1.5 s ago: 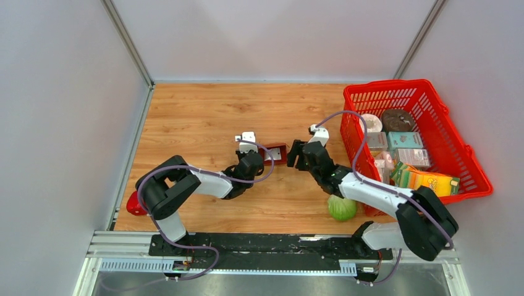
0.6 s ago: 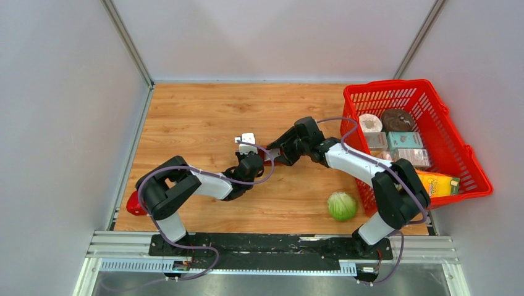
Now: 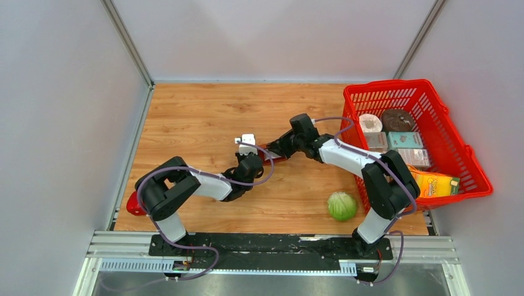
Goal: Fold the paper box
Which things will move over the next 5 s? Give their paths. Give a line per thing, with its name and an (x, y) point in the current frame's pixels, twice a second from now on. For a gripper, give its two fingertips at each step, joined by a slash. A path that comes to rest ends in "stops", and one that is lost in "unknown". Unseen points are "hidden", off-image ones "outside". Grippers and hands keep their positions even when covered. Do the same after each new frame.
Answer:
red paper box: (273, 153) (272, 155) (271, 157) (273, 160) stops
robot's left gripper: (255, 154)/(255, 154) (248, 166)/(256, 167) (255, 151)/(256, 151) (271, 155)/(271, 155) (270, 161)/(270, 161) (273, 161)/(273, 161) (272, 171)/(272, 171) (272, 171)/(272, 171) (267, 169)/(269, 169) (248, 159)/(257, 155) (254, 164)/(263, 157)
robot's right gripper: (268, 145)/(269, 147) (269, 147)/(271, 151) (269, 152)/(277, 161) (276, 156)/(287, 166) (277, 144)/(280, 145) (276, 158)/(277, 158) (281, 159)/(285, 160) (286, 154)/(292, 155) stops

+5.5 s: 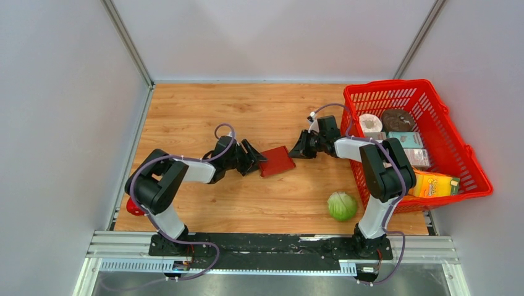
red paper box: (276, 161) (276, 160) (277, 159) (267, 160) (256, 162) (255, 163) (255, 169) (262, 177) (272, 186) (280, 193) (278, 193)
robot's left gripper: (259, 167)/(267, 159) (258, 168)/(266, 160) (266, 162)/(269, 158) (258, 167)/(260, 163) (247, 166)/(247, 163) (243, 169)/(242, 165) (242, 173)/(241, 164) (214, 174)/(222, 169) (228, 174)/(234, 172) (236, 173)/(242, 172) (240, 168)/(247, 167)
robot's right gripper: (290, 154)/(291, 155) (291, 154)/(292, 155) (291, 154)/(293, 154) (287, 157)/(303, 157) (257, 184)/(271, 163) (250, 176)/(258, 159) (253, 171)/(256, 165) (267, 178)/(270, 173) (272, 189)/(275, 184) (273, 196)/(280, 187) (273, 194)/(276, 190)

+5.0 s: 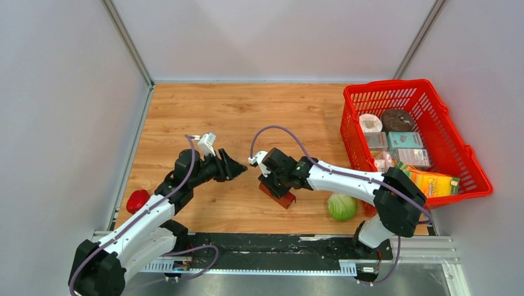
robot's left gripper: (240, 168)/(247, 167) (249, 171)/(249, 171) (257, 174)/(257, 174) (257, 175)/(259, 175) (255, 173)/(257, 173) (255, 174)/(257, 175) (253, 174)/(257, 175) (255, 175)/(259, 177) (257, 178)/(260, 180) stops

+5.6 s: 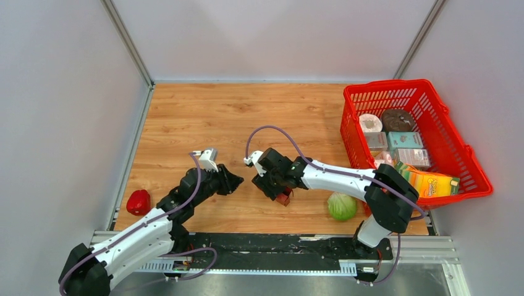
robot's left gripper: (239, 178)/(242, 178) (245, 179)/(248, 179) (253, 171)/(257, 173) (259, 173)/(262, 175) (259, 175)/(261, 177) (257, 179)/(259, 180) (257, 176)/(259, 177) (258, 178)/(258, 178) (256, 176)/(256, 176) stops

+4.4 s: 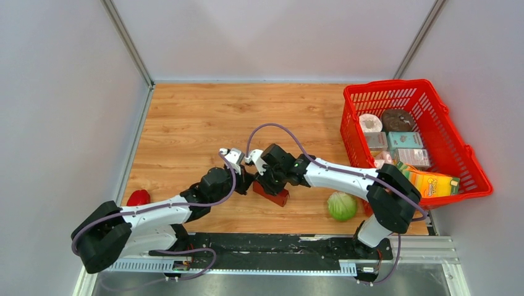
robot's right gripper: (266, 192)/(269, 187) (266, 189)/(269, 185) (266, 186)/(275, 176) (280, 186)/(296, 179) (290, 187)/(293, 186) (286, 189)/(289, 188) (286, 189)/(286, 189) (283, 190)/(283, 190) (283, 189)/(283, 189) (280, 190)/(281, 190) (275, 192)/(285, 190)

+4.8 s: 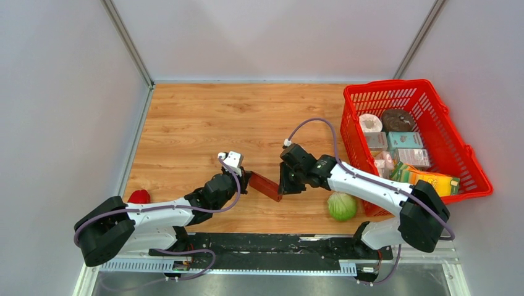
robot's left gripper: (252, 173)/(252, 173) (252, 173)/(252, 173) (252, 173)/(252, 173) (252, 173)/(252, 173) (247, 179)/(248, 180) (227, 178)/(237, 177) (241, 169)/(250, 165) (242, 173)/(250, 169) (243, 172)/(253, 167) (246, 172)/(253, 168) (250, 170)/(253, 168)
robot's right gripper: (279, 192)/(282, 192) (272, 187)/(288, 180) (261, 186)/(268, 177) (262, 188)/(268, 178) (264, 186)/(268, 180) stops

